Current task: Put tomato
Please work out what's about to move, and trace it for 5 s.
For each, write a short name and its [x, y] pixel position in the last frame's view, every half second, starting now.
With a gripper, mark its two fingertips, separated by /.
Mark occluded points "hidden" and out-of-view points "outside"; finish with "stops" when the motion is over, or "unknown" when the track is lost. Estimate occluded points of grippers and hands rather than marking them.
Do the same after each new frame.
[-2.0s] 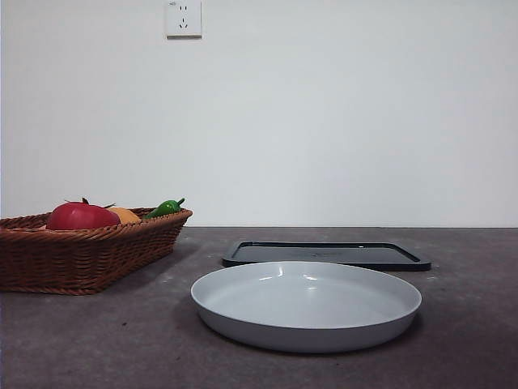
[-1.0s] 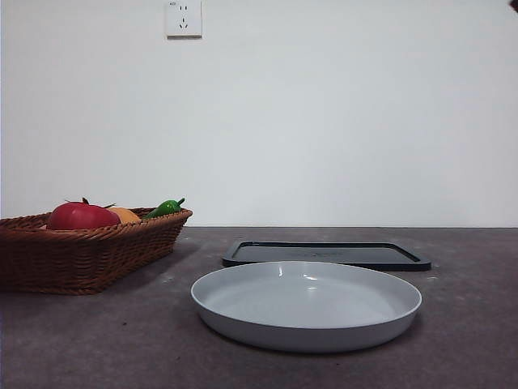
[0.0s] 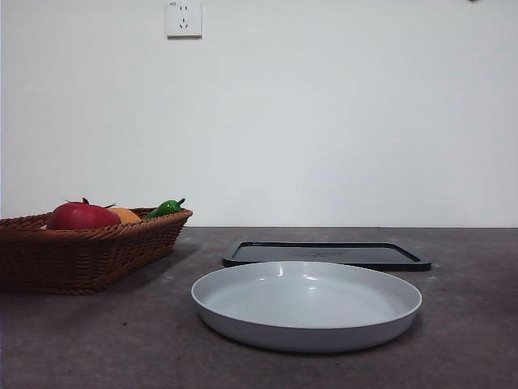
red tomato: [83, 234] [83, 234] [83, 234] [83, 234] [83, 234] [83, 234] [84, 230] [118, 141] [207, 98] [290, 170] [301, 257]
left gripper: outside [52, 24]/[0, 39] [82, 92]/[24, 110] [104, 161]/[47, 174] [114, 208]/[59, 218] [116, 229]/[64, 239] [115, 227]/[70, 238] [146, 133]/[102, 150] [234, 83]/[189, 112] [321, 157]/[271, 178] [333, 253]/[279, 257]
right gripper: [467, 0]/[474, 1] [473, 17]/[480, 21] [474, 20]/[482, 25] stops

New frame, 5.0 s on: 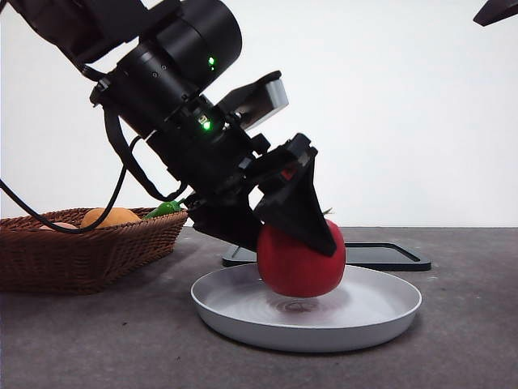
red tomato: [301, 257] [296, 267] [295, 269] [295, 269] [295, 269] [295, 269] [296, 269] [298, 269] [300, 258] [302, 155] [316, 210]
left gripper: [333, 253]/[279, 257] [331, 262]/[272, 263] [327, 237]/[256, 244] [228, 83]/[170, 113] [56, 77]/[4, 93] [44, 76]/[1, 93] [39, 76]/[0, 92] stops
right gripper: [474, 20]/[482, 25] [474, 20]/[482, 25] [474, 20]/[482, 25] [473, 24]/[487, 31] [448, 55]/[500, 77] [337, 127]/[393, 153] [269, 197]/[329, 215] [253, 253]/[317, 258] [264, 260]/[319, 255] [273, 156]/[320, 156] [292, 213]/[333, 208]

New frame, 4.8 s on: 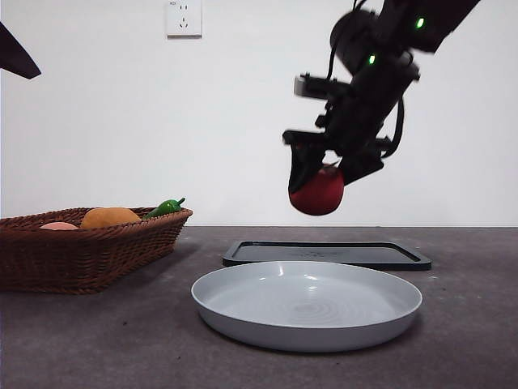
red tomato: [316, 190] [316, 233] stops
left gripper: [39, 76]/[0, 92] [39, 76]/[0, 92] [39, 76]/[0, 92] [39, 76]/[0, 92] [39, 76]/[0, 92] [47, 57]/[19, 73] [62, 24]/[54, 35] [61, 26]/[55, 33] [61, 26]/[55, 33] outside outside
right gripper: [291, 193]/[333, 190] [292, 236]/[333, 230] [290, 230]/[341, 227] [328, 77]/[386, 91] [413, 48]/[466, 65] [463, 20]/[497, 34] [452, 0]/[459, 4] stops

